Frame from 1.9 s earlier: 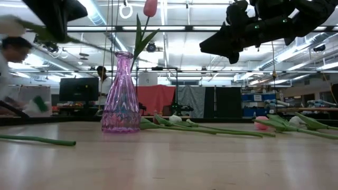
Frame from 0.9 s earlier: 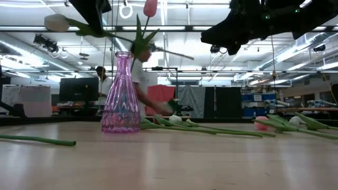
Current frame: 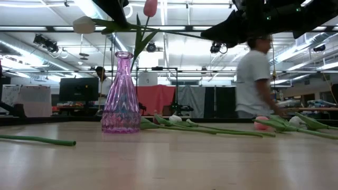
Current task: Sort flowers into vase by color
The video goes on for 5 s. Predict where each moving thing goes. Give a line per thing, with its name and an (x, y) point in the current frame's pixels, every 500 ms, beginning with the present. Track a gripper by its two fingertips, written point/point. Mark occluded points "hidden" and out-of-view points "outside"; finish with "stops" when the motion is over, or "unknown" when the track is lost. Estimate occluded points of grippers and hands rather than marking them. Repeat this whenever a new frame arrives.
white tulip: (134, 29) (134, 27) (134, 27) (138, 30) (143, 36) (146, 35) (153, 22) (161, 4) hidden hidden hidden
pink tulip: (138, 49) (138, 49) (138, 49) (138, 49) (142, 55) stops
robot's left gripper: (126, 29)/(126, 29) (126, 29)/(126, 29) (127, 29)/(126, 29) (132, 26)/(131, 26) (148, 2)/outside outside (136, 19)/(132, 10) (150, 8)/outside outside outside outside
robot's right gripper: (201, 34)/(201, 36) (202, 32)/(200, 35) (201, 36)/(201, 37) (202, 41)/(202, 42) (201, 40)/(201, 40) (201, 41)/(201, 41) (200, 33)/(200, 33) (201, 1)/(201, 2) outside outside outside

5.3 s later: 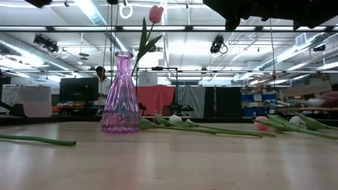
white tulip: hidden (108, 3) (107, 15) (113, 29) (120, 42) (126, 54) (130, 62) (134, 70) stops
robot's left gripper: outside outside (107, 15)/(107, 15) (118, 32)/(118, 32) (126, 52)/(126, 52) (123, 62)/(125, 62) (105, 53)/(107, 49) (77, 45)/(69, 35) (71, 38)/(55, 28) (47, 24)/(20, 6) (24, 68)/outside
robot's right gripper: outside/(203, 1) (215, 9)/(212, 18) (206, 9)/(204, 16) (203, 16)/(202, 23) (203, 16)/(202, 23) (203, 16)/(202, 23) (203, 18)/(201, 25) (204, 25)/(202, 31) (204, 12)/(201, 21) (197, 30)/(196, 38) (179, 5)/(177, 15)

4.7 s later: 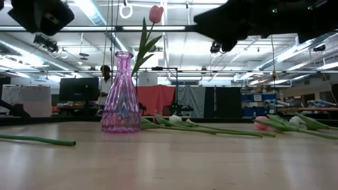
dark pink tulip: (13, 138) (13, 138) (13, 138) (13, 138) (13, 138) (20, 136) (26, 83) (49, 70) (71, 57) stops
robot's left gripper: (35, 30)/outside (8, 82)/outside (18, 91)/outside (32, 95)/outside (7, 121)/outside outside (18, 86)/(18, 86) (67, 58)/(67, 58) (79, 57)/(79, 57) (85, 59)/(85, 59) (85, 59)/(85, 59)
robot's right gripper: (193, 20)/(192, 28) (163, 17)/(162, 25) (148, 41)/(149, 48) (149, 45)/(149, 50) (150, 47)/(150, 53) (149, 48)/(150, 53) (150, 48)/(150, 53) (150, 48)/(151, 54) (159, 62)/(158, 66) (155, 44)/(155, 49) (153, 40)/(153, 43)

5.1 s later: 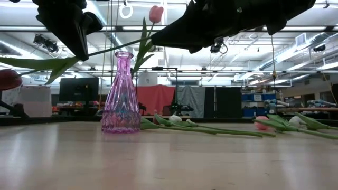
dark pink tulip: (73, 59) (70, 59) (87, 51) (114, 17) hidden (44, 5) (45, 4) (63, 3) (92, 2) (93, 1) (98, 3)
robot's left gripper: (85, 59)/(85, 59) (93, 55)/(90, 54) (103, 21)/(98, 14) (116, 46)/(115, 44) outside outside outside outside (95, 1)/(95, 0) (93, 2)/(93, 1) outside
robot's right gripper: (153, 40)/(153, 42) (153, 42)/(153, 42) (154, 35)/(154, 35) outside outside outside outside (160, 3)/(163, 12) (176, 23)/(178, 28) (178, 30)/(179, 34) (178, 29)/(179, 33)

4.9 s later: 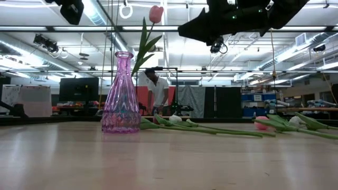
dark pink tulip: (97, 2) (101, 12) (107, 26) (115, 42) (120, 53) stops
robot's left gripper: outside (102, 7)/(102, 7) (116, 30)/(116, 29) (116, 49)/(110, 43) (99, 48)/(92, 41) (91, 39)/(84, 31) (88, 44)/(82, 36) (88, 44)/(82, 35) (88, 44)/(82, 35) (85, 49)/(79, 40) (86, 48)/(79, 40)
robot's right gripper: (178, 30)/(179, 34) (178, 28)/(179, 32) (180, 38)/(180, 42) (183, 51)/(185, 55) (189, 91)/(192, 93) (277, 114)/(280, 114) (337, 119)/outside outside outside (335, 127)/outside outside

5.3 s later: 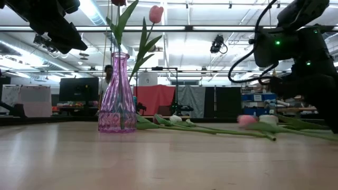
white tulip: (312, 126) (254, 70) (207, 49) (191, 55) (181, 58) (181, 53) (178, 42) (174, 32) (152, 40) (138, 37) (137, 41)
robot's left gripper: (86, 48)/(79, 40) (88, 45)/(81, 37) (89, 44)/(80, 36) (90, 23)/(83, 16) (96, 19)/(92, 14) (107, 22)/(103, 18) (106, 31)/(103, 28) (98, 27)/(96, 24) (97, 31)/(96, 28) stops
robot's right gripper: outside (263, 82)/(263, 82) (205, 53)/(205, 53) (184, 48)/(184, 48) (179, 58)/(179, 58) (180, 50)/(180, 50) (179, 46)/(179, 46) (173, 29)/(173, 29) (151, 36)/(151, 36) (139, 29)/(139, 29) (136, 38)/(136, 38)

